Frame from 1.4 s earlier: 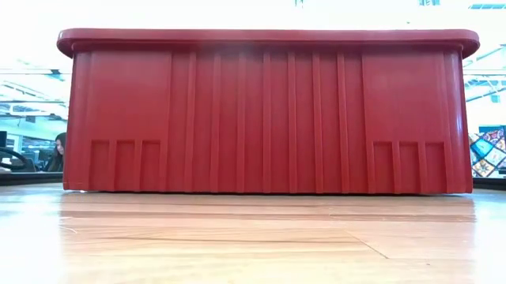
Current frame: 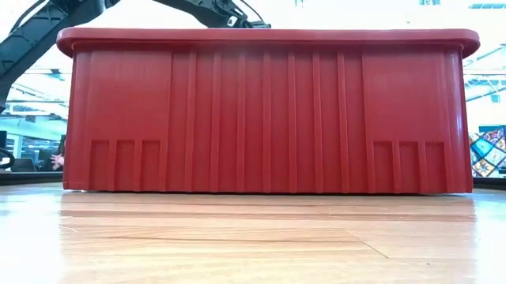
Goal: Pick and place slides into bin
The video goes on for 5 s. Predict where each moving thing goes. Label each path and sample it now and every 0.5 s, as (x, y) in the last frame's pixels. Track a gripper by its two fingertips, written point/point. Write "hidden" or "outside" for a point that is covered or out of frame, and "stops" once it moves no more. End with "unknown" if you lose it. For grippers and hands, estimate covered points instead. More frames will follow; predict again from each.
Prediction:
robot's left gripper: (257, 108)/(257, 108) (257, 116)/(257, 116) (257, 123)/(258, 123) (253, 126)/(261, 119) (268, 100)/(276, 88) (259, 58)/(263, 45) outside outside outside outside outside

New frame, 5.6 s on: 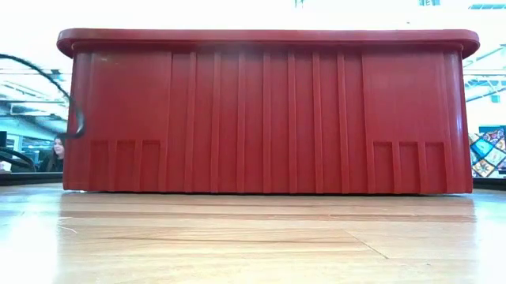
black slide sandal: hidden (2, 186) (9, 66) hidden hidden hidden hidden hidden hidden hidden hidden
robot's left gripper: outside outside outside outside (179, 35)/(179, 35) (198, 93)/(198, 93) (199, 115)/(199, 115) (191, 129)/(191, 128) (192, 130)/(192, 129) (196, 131)/(194, 126) (216, 103)/(213, 95)

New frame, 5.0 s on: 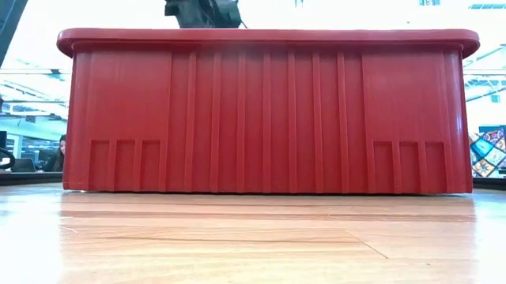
robot's left gripper: (216, 103)/(213, 95) (206, 10)/(199, 3) outside outside outside (108, 6)/(108, 6) (101, 11)/(101, 11) stops
robot's right gripper: outside outside (374, 4)/(374, 4) (394, 5)/(394, 5) (399, 15)/(399, 15) (402, 9)/(402, 9) (401, 11)/(401, 11) (400, 15)/(400, 15) stops

